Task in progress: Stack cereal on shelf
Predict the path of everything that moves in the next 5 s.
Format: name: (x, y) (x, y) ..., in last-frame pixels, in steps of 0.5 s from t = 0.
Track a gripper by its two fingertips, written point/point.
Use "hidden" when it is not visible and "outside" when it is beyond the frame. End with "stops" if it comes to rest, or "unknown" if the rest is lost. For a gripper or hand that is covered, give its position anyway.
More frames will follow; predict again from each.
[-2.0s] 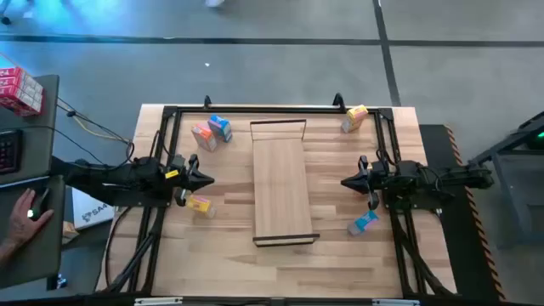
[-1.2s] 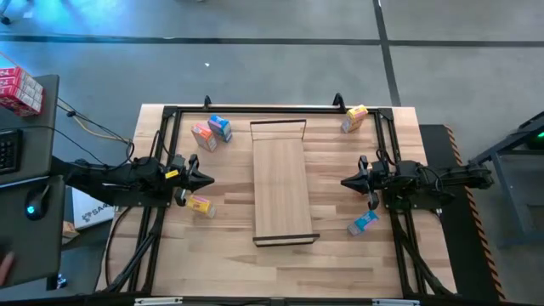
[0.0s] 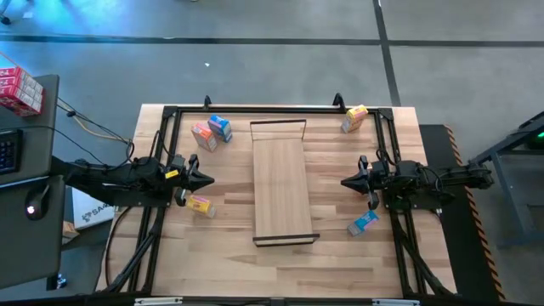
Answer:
robot's right gripper: (341, 183)/(341, 183) (341, 183)/(341, 183) (352, 161)/(352, 161) (366, 132)/(363, 132) (354, 113)/(366, 116) (353, 96)/(371, 103) (350, 104)/(365, 116) (351, 107)/(365, 120) (351, 109)/(362, 121) (348, 113)/(358, 124) (350, 114)/(358, 121)

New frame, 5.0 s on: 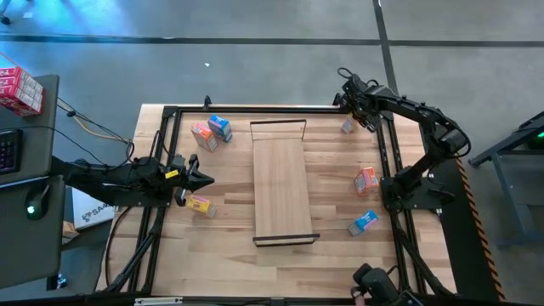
yellow cereal box: (354, 119) (344, 135) (334, 150) (324, 166) (311, 155) (300, 146) stops
robot's right gripper: (350, 114)/(358, 121) (352, 110)/(357, 112) (347, 116)/(353, 114) (320, 159)/(326, 157) (302, 147)/(308, 147) (296, 144)/(302, 143) (296, 144)/(303, 144) (293, 145)/(303, 144) (293, 144)/(306, 143) (292, 134)/(305, 132) (312, 130)/(325, 123)

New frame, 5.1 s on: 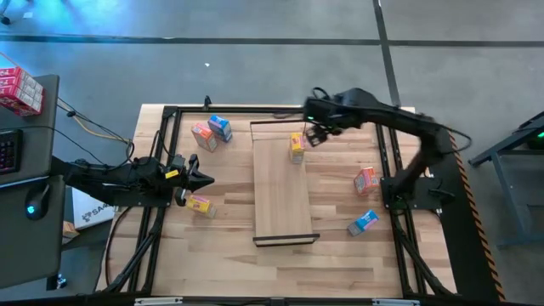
robot's left gripper: (214, 182)/(214, 182) (214, 182)/(214, 182) (212, 179)/(212, 179) (189, 153)/(189, 153) (197, 143)/(194, 147) (195, 135)/(189, 145) (200, 164)/(199, 180) (200, 189)/(196, 208) (201, 194)/(196, 213) (200, 197)/(195, 215) (203, 200)/(199, 216)
robot's right gripper: (323, 133)/(335, 125) (333, 136)/(342, 133) (332, 135)/(336, 127) (334, 131)/(337, 123) (334, 130)/(337, 124) (335, 130)/(337, 123) (334, 130)/(337, 123) (334, 132)/(337, 125) stops

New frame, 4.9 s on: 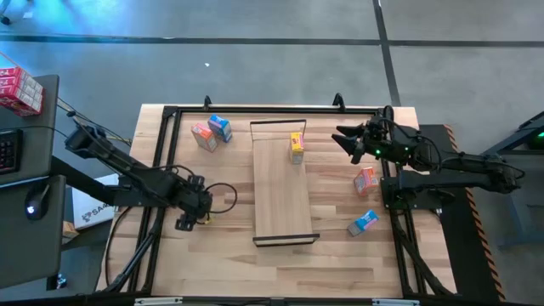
yellow cereal box: (201, 212) (201, 211) (220, 187) (255, 158) (274, 152) (278, 151) stops
robot's left gripper: (202, 199)/(198, 216) (203, 204)/(201, 213) (225, 179)/(222, 189) (258, 150)/(263, 156) (262, 155)/(269, 159) (270, 149)/(278, 153) (268, 150)/(279, 155) (267, 138)/(278, 142) (265, 149)/(267, 152) (270, 171)/(270, 171) (273, 165)/(273, 165)

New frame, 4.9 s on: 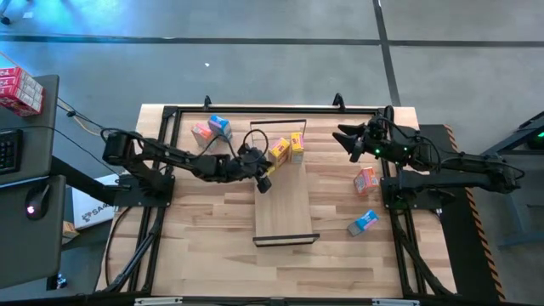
robot's left gripper: (272, 164)/(272, 164) (275, 162)/(275, 162) (280, 165)/(280, 165) (270, 163)/(270, 163) (266, 157)/(266, 157) (268, 156)/(268, 156) (269, 160)/(269, 160) (269, 151)/(269, 151) (271, 156)/(271, 156) stops
robot's right gripper: (333, 133)/(338, 127) (333, 133)/(338, 127) (333, 133)/(338, 127) (324, 141)/(329, 136) (322, 141)/(326, 136) (323, 140)/(327, 135) (322, 143)/(326, 138) stops

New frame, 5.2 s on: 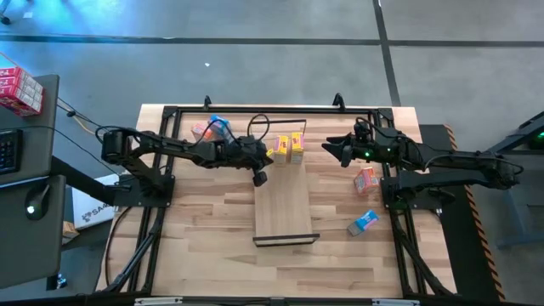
red cereal box: (366, 181) (366, 181) (366, 181) (366, 181) (366, 181) (366, 181) (366, 181) (366, 181) (366, 181) (355, 178) (320, 172)
robot's left gripper: (273, 162)/(273, 162) (277, 162)/(277, 162) (280, 160)/(280, 160) (281, 158)/(281, 158) (260, 143)/(260, 143) (231, 121)/(231, 121) (232, 124)/(232, 124) (232, 124)/(232, 124) (232, 124)/(232, 124) (229, 123)/(229, 123) (225, 121)/(225, 121)
robot's right gripper: (322, 144)/(326, 139) (322, 144)/(326, 139) (322, 144)/(326, 139) (322, 144)/(326, 139) (326, 142)/(331, 137) (367, 165)/(381, 164) (362, 176)/(375, 175) (362, 179)/(375, 178) (361, 179)/(373, 178) (359, 178)/(363, 177) (317, 173)/(321, 172)

